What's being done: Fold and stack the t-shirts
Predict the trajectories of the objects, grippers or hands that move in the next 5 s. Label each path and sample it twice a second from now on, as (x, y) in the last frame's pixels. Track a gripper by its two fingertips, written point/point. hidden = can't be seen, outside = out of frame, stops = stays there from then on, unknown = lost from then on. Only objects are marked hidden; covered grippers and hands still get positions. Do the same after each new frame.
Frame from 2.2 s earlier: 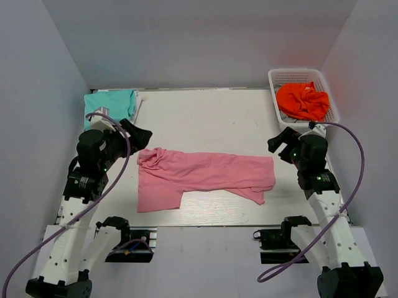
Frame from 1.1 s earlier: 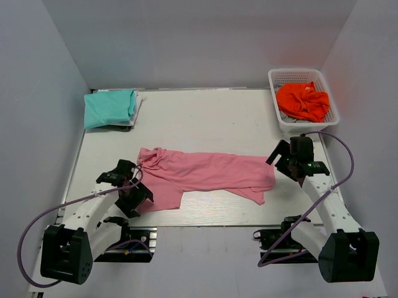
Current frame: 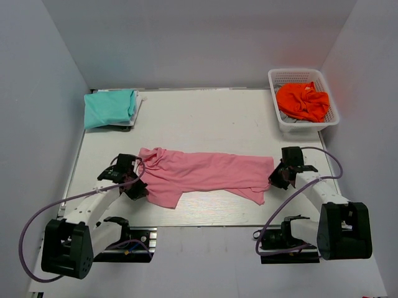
pink t-shirt: (201, 174) (207, 167) (205, 150) (193, 138) (188, 155) (194, 169) (202, 174) (200, 169) (200, 168) (197, 165) (195, 161)
robot's left gripper: (147, 194)/(147, 194) (141, 149)/(141, 149) (114, 108)/(114, 108) (82, 87)/(82, 87) (50, 87)/(50, 87) (125, 73)/(125, 73) (161, 107)/(165, 105) (153, 105)/(169, 99) (153, 142)/(169, 134) (158, 151)/(173, 143) (152, 148)/(168, 141)
robot's right gripper: (271, 182)/(271, 182) (278, 153)/(278, 153) (292, 122)/(292, 122) (319, 110)/(319, 110) (337, 109)/(337, 109) (293, 110)/(293, 110) (260, 115)/(275, 120) (264, 108)/(283, 112) (250, 136)/(267, 140) (240, 136)/(256, 140) (250, 116)/(265, 121)

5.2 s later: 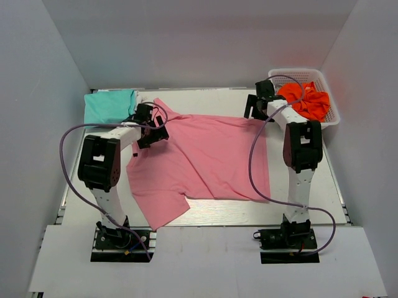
robot's left gripper: (150, 146)/(166, 139) (150, 153)/(167, 145) (157, 172)/(172, 165) (156, 172)/(172, 165) (155, 172)/(171, 165) (154, 172)/(170, 165) (151, 171)/(168, 164) (151, 170)/(168, 163) (150, 172)/(167, 164) (147, 173)/(163, 164) (151, 150)/(168, 142)
robot's right gripper: (248, 118)/(265, 120) (255, 155)/(273, 160) (250, 179)/(267, 184) (252, 186)/(265, 191) (255, 192)/(259, 193) (263, 182)/(263, 182) (268, 177)/(273, 180) (261, 173)/(279, 181) (252, 181)/(267, 192) (262, 187)/(277, 201) (243, 159)/(260, 167)

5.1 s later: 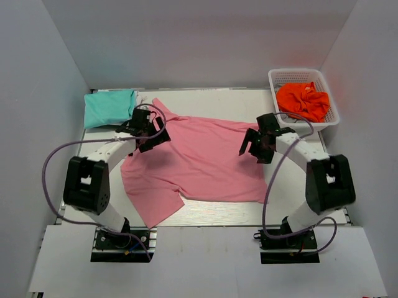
pink t-shirt: (190, 161) (193, 158) (195, 155) (195, 155) (196, 151) (200, 143) (200, 143) (200, 143) (200, 143) (199, 145) (198, 147)
robot's left gripper: (153, 147)/(170, 139) (156, 141)/(173, 134) (158, 136)/(174, 130) (157, 138)/(173, 131) (152, 135)/(169, 131) (158, 125)/(175, 122) (152, 170)/(169, 161) (148, 207)/(163, 196) (162, 202)/(163, 201) (158, 206)/(158, 206) (155, 213)/(155, 213)
robot's right gripper: (240, 154)/(257, 161) (241, 136)/(256, 144) (254, 138)/(270, 145) (239, 136)/(257, 139) (240, 138)/(257, 143) (241, 130)/(258, 133) (248, 138)/(265, 143) (253, 147)/(270, 155) (260, 155)/(277, 165) (268, 170)/(284, 180) (273, 176)/(282, 182)

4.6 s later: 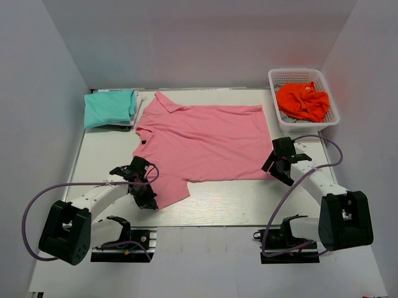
pink t-shirt: (199, 145) (198, 148) (199, 148) (199, 146) (201, 141) (200, 136) (200, 134) (200, 133) (200, 133) (199, 136) (200, 148)
robot's left gripper: (157, 208)/(157, 208) (155, 213)/(155, 213) (158, 208)/(158, 208) (167, 184)/(167, 184) (167, 148)/(167, 148) (155, 141)/(155, 141) (155, 126)/(155, 126) (144, 127)/(159, 116) (146, 154)/(162, 142) (148, 162)/(162, 150) (134, 187)/(150, 173)
robot's right gripper: (268, 171)/(284, 181) (275, 177)/(282, 182) (277, 180)/(277, 180) (275, 172)/(275, 172) (272, 155)/(272, 155) (272, 142)/(272, 142) (273, 137)/(273, 137) (269, 130)/(274, 132) (256, 135)/(271, 141) (253, 148)/(268, 154) (259, 166)/(275, 173)

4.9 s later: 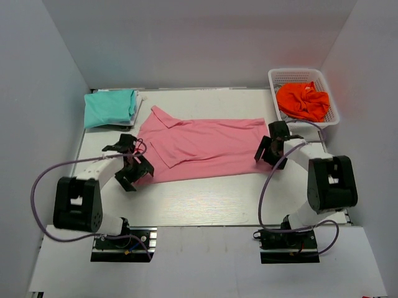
pink t-shirt: (199, 148) (202, 149) (202, 149) (202, 149) (202, 149) (203, 148) (204, 148) (204, 148) (203, 151) (200, 158) (199, 165)
robot's left gripper: (136, 189)/(152, 176) (145, 172)/(161, 161) (165, 169)/(181, 163) (170, 166)/(176, 164) (172, 161)/(172, 161) (179, 137)/(179, 137) (188, 133)/(188, 133) (172, 134)/(190, 138) (146, 168)/(164, 162) (136, 191)/(153, 180) (145, 144)/(163, 136)
robot's right gripper: (258, 161)/(273, 168) (254, 160)/(272, 168) (253, 158)/(270, 166) (252, 162)/(268, 169) (252, 161)/(269, 168) (253, 160)/(269, 167) (253, 161)/(269, 167) (254, 157)/(271, 164) (248, 162)/(265, 169) (253, 173)/(270, 180) (253, 151)/(271, 156)

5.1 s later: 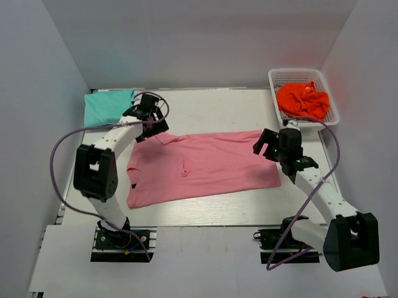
pink t-shirt: (199, 166) (199, 166) (199, 166) (199, 166) (199, 166) (199, 167) (202, 169) (202, 172) stops
robot's left gripper: (144, 139)/(162, 131) (141, 122)/(155, 117) (149, 123)/(149, 123) (149, 123)/(149, 123) (149, 126)/(149, 126) (146, 127)/(146, 127) (144, 149)/(144, 149) (140, 160)/(140, 160) (138, 171)/(138, 171) (132, 193)/(141, 185) (133, 178)/(149, 164)
robot's right gripper: (255, 146)/(272, 152) (253, 130)/(270, 136) (253, 129)/(270, 135) (252, 126)/(265, 131) (256, 133)/(261, 135) (258, 133)/(258, 133) (261, 136)/(261, 136) (266, 139)/(266, 139) (267, 141)/(267, 141) (268, 149)/(272, 151) (267, 147)/(285, 155)

